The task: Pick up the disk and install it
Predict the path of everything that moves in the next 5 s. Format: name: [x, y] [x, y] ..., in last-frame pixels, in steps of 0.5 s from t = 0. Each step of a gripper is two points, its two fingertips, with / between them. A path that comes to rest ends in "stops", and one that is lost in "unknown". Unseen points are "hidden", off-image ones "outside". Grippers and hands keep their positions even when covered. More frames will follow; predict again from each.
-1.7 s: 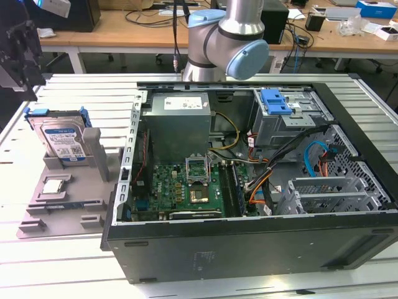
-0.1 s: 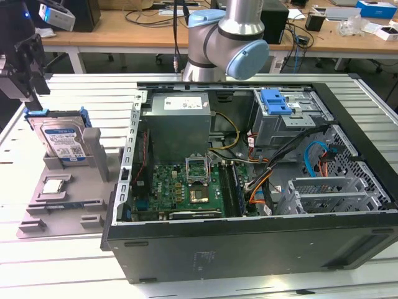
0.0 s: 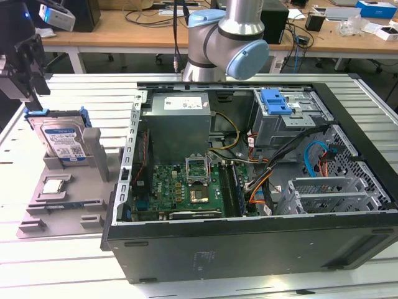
gripper: [45, 94]/[38, 109] [46, 95]/[38, 110] [46, 97]/[39, 112] [47, 99]/[40, 114] [50, 105]/[43, 120] [52, 110]/[46, 124] [53, 113]/[47, 128] [55, 117]/[49, 132] [54, 119]/[48, 133] [56, 119]/[50, 133] [59, 119]/[53, 133]

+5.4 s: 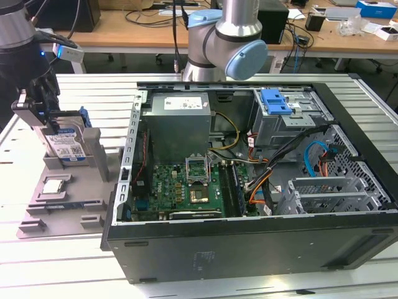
hard disk in blue caddy: [63, 138] [64, 137] [64, 137] [64, 136] [64, 136] [64, 135] [63, 133] [62, 130] [61, 126] [59, 123] [58, 120]
gripper: [59, 119]/[53, 133] [59, 119]/[53, 133] [58, 122]/[55, 131] [58, 122]/[55, 131] [58, 122]/[55, 131] [58, 122]/[55, 131] [57, 119]/[53, 128] [55, 115]/[51, 124] [54, 112]/[50, 121] [52, 109]/[48, 118] [50, 105]/[46, 114]

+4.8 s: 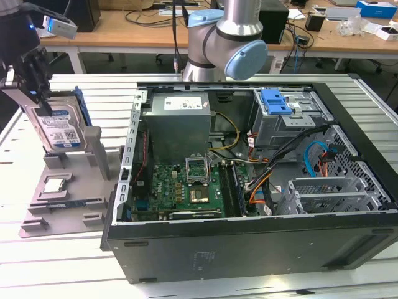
hard disk in blue caddy: [58, 121] [58, 119] [57, 117] [56, 115] [55, 112] [54, 109] [52, 106] [51, 103] [50, 101] [49, 98] [47, 95]
gripper: [51, 107]/[47, 116] [50, 104]/[46, 113] [49, 102]/[45, 111] [48, 100]/[44, 108] [47, 97]/[42, 106] [45, 94]/[41, 103] [44, 90]/[39, 99] [42, 88]/[38, 96] [41, 85]/[36, 93] [39, 81]/[35, 90] [38, 78]/[33, 86]

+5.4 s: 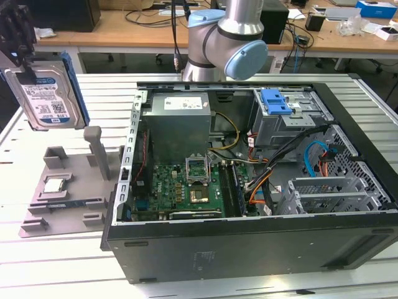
hard disk in blue caddy: [46, 92] [44, 89] [42, 85] [41, 81] [39, 77] [38, 72] [36, 68] [34, 63] [32, 57] [29, 49] [25, 41]
gripper: [36, 74]/[31, 83] [34, 70]/[29, 79] [33, 67]/[27, 75] [31, 63]/[25, 71] [29, 58]/[23, 67] [27, 54]/[21, 62] [24, 49]/[18, 57] [22, 43]/[16, 51] [20, 38]/[13, 46] [15, 30]/[9, 37] [11, 19]/[3, 26]

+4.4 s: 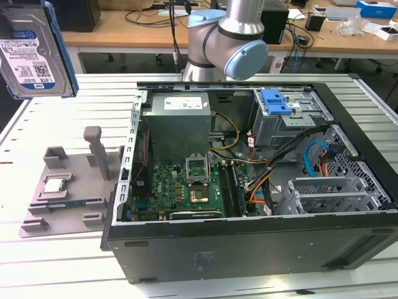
hard disk in blue caddy: [29, 50] [26, 42] [24, 36] [22, 30] [23, 30] [24, 30] [34, 30] [48, 30] [63, 30] [78, 30] [93, 30]
gripper: [16, 31]/[9, 38] [12, 21]/[4, 28] [7, 12]/outside [5, 7]/outside [5, 7]/outside [7, 7]/outside [16, 7]/[9, 14] [30, 8]/[24, 14] [54, 8]/[49, 15] [69, 8]/[65, 15] [85, 9]/[81, 15]

